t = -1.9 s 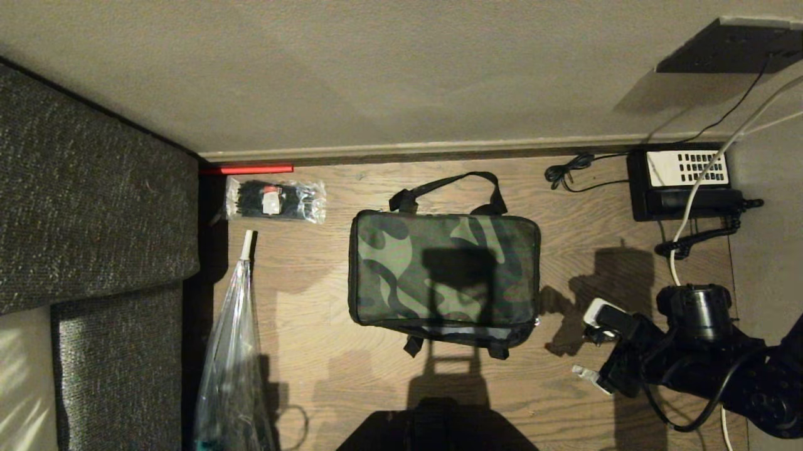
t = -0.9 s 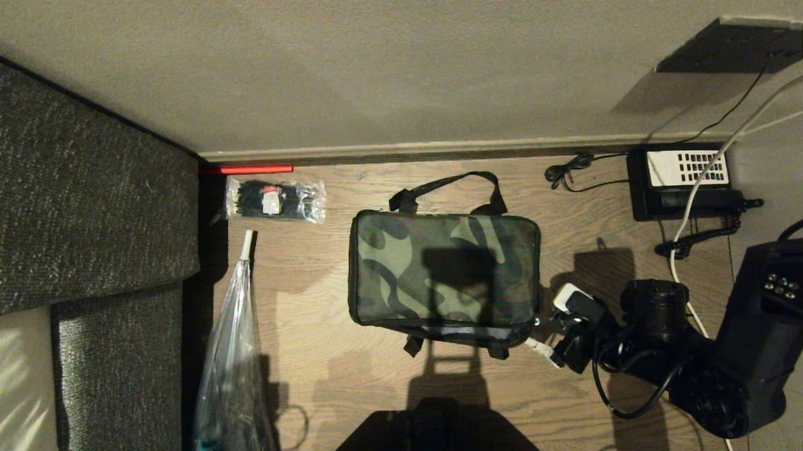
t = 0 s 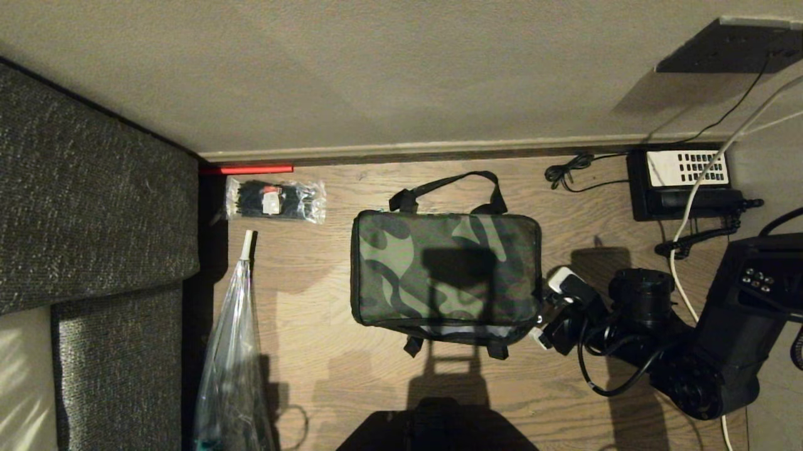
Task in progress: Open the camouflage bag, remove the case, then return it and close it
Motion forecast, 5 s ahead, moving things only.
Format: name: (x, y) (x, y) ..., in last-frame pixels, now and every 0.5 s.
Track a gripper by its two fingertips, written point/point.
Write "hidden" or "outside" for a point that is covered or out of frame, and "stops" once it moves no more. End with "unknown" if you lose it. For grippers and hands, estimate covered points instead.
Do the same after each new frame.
robot's right gripper: (516, 315)/(550, 277) (525, 304)/(541, 287) (533, 295)/(534, 294) (544, 310)/(545, 308) (546, 303)/(548, 301) (547, 296)/(548, 294) (550, 292)/(551, 291) (552, 285)/(553, 283) (550, 274)/(551, 272) (552, 267)/(554, 265) (557, 255)/(559, 254)

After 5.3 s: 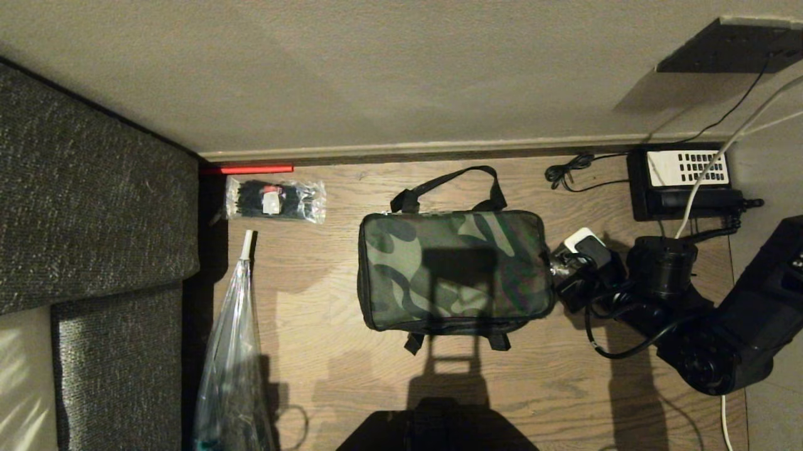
robot's right gripper: (557, 253)/(559, 252) (554, 247)/(556, 246) (552, 238)/(554, 237) (550, 238)/(552, 237) (551, 247)/(553, 247) (554, 246)/(555, 246) (552, 237)/(554, 236) (548, 224)/(550, 223) (548, 214)/(550, 213) (547, 214)/(549, 213) (537, 204)/(539, 205)

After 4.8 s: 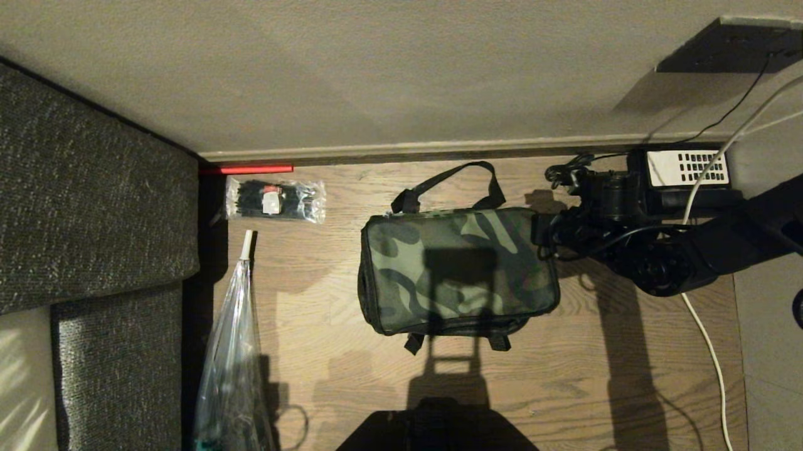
camouflage bag: (457, 269) (453, 267) (453, 264) (453, 261) (445, 260) stops
robot's right gripper: (543, 209)/(545, 209) (533, 198)/(535, 199) (530, 203)/(533, 204) (531, 189)/(532, 189) (524, 185)/(540, 188) (522, 228)/(559, 230) (542, 239)/(577, 246) (532, 268)/(568, 277) (512, 272)/(550, 281) (495, 272)/(533, 280) (489, 240)/(525, 264)

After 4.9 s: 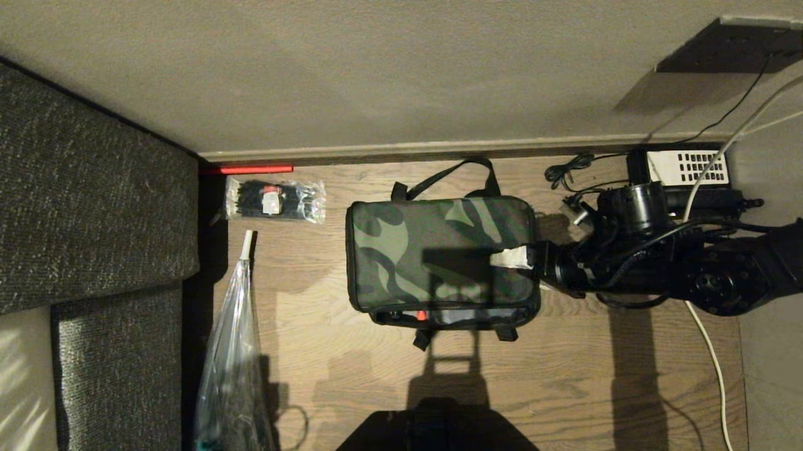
robot's right gripper: (490, 251)/(527, 269) (490, 226)/(522, 258) (492, 202)/(520, 239) (507, 167)/(532, 206) (527, 135)/(548, 172) (543, 121)/(563, 158) (552, 110)/(571, 147) (530, 228)/(563, 243) (508, 245)/(544, 257) (497, 246)/(535, 255) (476, 225)/(511, 248)

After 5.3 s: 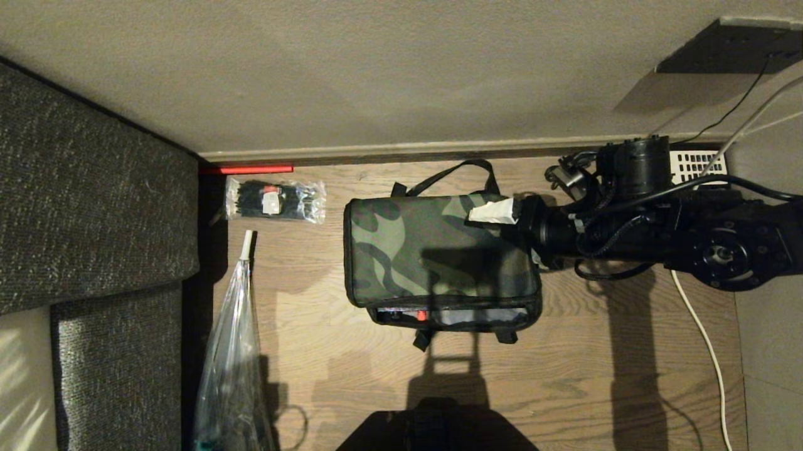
camouflage bag: (443, 261) (445, 259) (444, 256) (445, 226) (445, 214) stops
robot's right gripper: (470, 205)/(503, 238) (473, 161)/(498, 207) (489, 121)/(503, 181) (517, 72)/(520, 139) (514, 131)/(528, 180) (567, 238)/(584, 253) (705, 340)/(707, 340) outside outside outside outside

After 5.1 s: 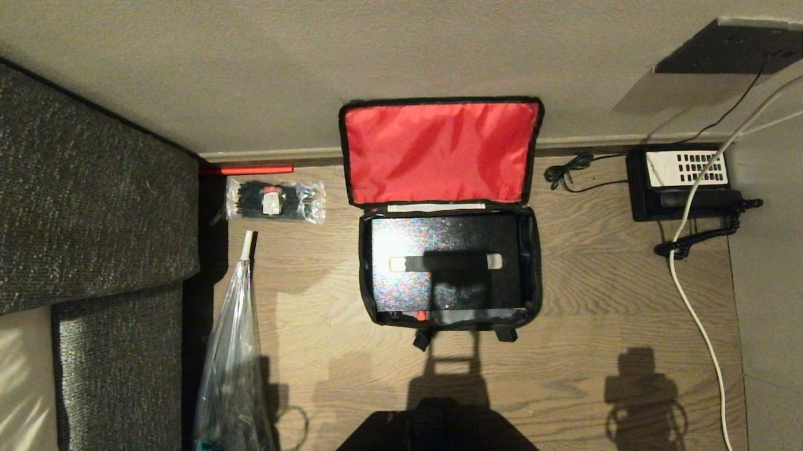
camouflage bag: (445, 214) (444, 222) (441, 236) (440, 241) (438, 214) stops

